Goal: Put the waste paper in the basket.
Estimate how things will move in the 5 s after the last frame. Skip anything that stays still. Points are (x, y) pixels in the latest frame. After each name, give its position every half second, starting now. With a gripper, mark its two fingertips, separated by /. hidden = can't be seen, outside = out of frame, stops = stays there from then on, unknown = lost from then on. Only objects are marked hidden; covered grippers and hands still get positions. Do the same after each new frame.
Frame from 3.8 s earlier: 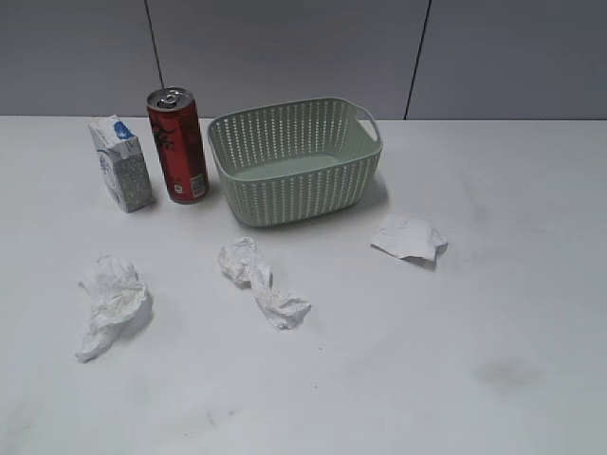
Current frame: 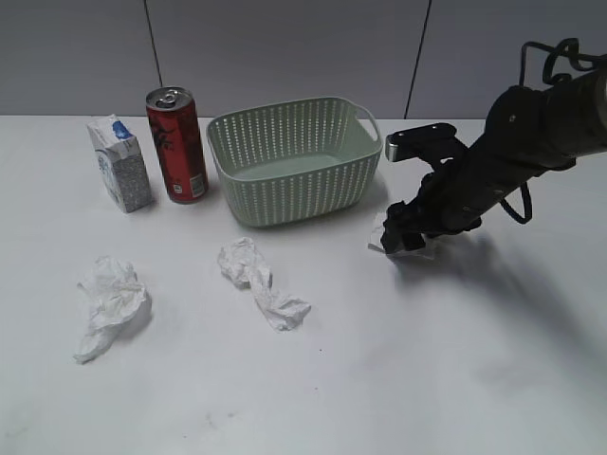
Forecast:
robot's right gripper: (391, 251)/(428, 238) (411, 211)/(448, 193) (553, 94)/(596, 52) outside outside outside outside outside outside (548, 163)/outside (424, 189)/(471, 184)

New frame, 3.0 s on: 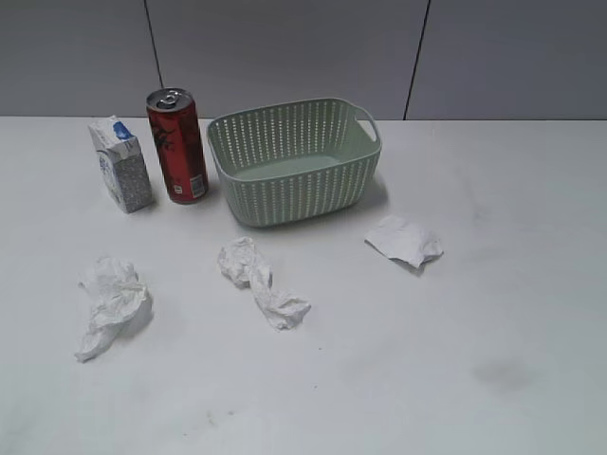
small folded white tissue: (405, 242) (405, 242) (405, 242) (405, 242) (405, 242) (405, 243) (402, 249) (381, 237) (337, 199) (293, 161) (272, 166)
robot's right gripper: outside outside outside (548, 163)/outside (424, 189)/(471, 184) (383, 236)/(423, 225) (401, 246)/(412, 243) (402, 204)/(402, 204) (342, 67)/(342, 67) (290, 74)/(293, 74) (268, 128)/(312, 113)

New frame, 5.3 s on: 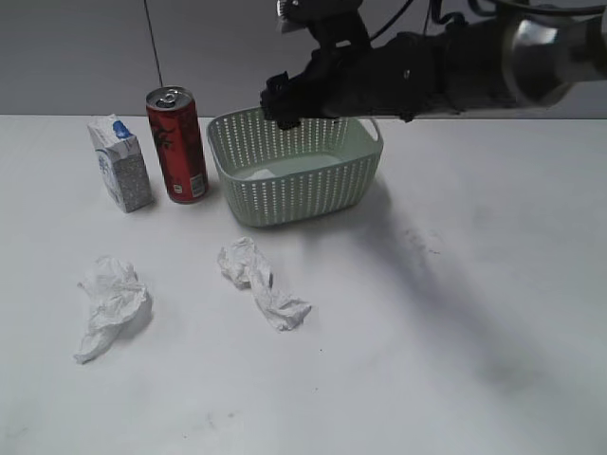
large crumpled white tissue: (112, 304) (112, 304) (112, 304) (112, 304) (112, 304) (112, 304) (112, 308) (120, 290) (161, 180) (201, 70) (247, 126)
robot's left gripper: outside outside outside outside outside (35, 270)/(80, 288) (96, 277)/(132, 298) (104, 298)/(129, 314) (112, 269)/(114, 270) (212, 70)/(213, 71) (257, 86)/(262, 89)
robot's right gripper: (272, 97)/(319, 82) (411, 135)/(456, 133) (544, 210)/(592, 201) (595, 289)/outside outside outside outside stops

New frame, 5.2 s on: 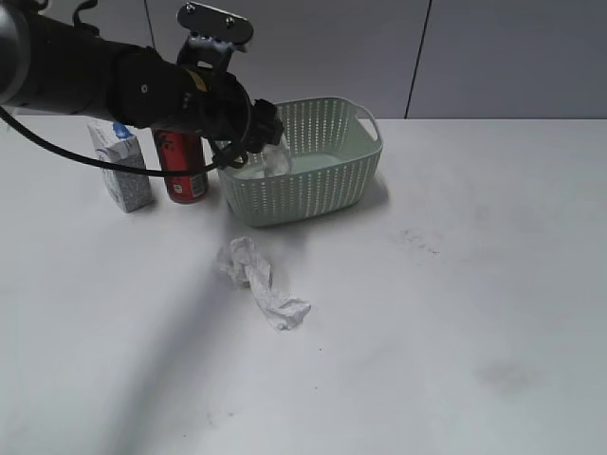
long twisted white tissue: (261, 283) (261, 283) (261, 283) (262, 286) (273, 263) (306, 152) (339, 42) (313, 133) (321, 166) stops
robot's left gripper: (241, 113)/(277, 133) (225, 65)/(268, 89) (199, 151)/(243, 173) (252, 236)/(287, 269) (247, 282)/(277, 312) (258, 262)/(260, 263) (333, 17)/(335, 18) (298, 112)/(329, 139) (245, 52)/(285, 81) (63, 46)/(113, 59) outside

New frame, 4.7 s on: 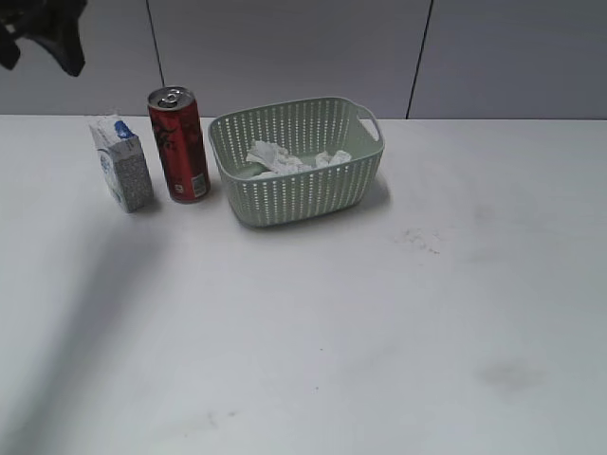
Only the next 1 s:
robot's left gripper: (23, 54)/(77, 67) outside outside

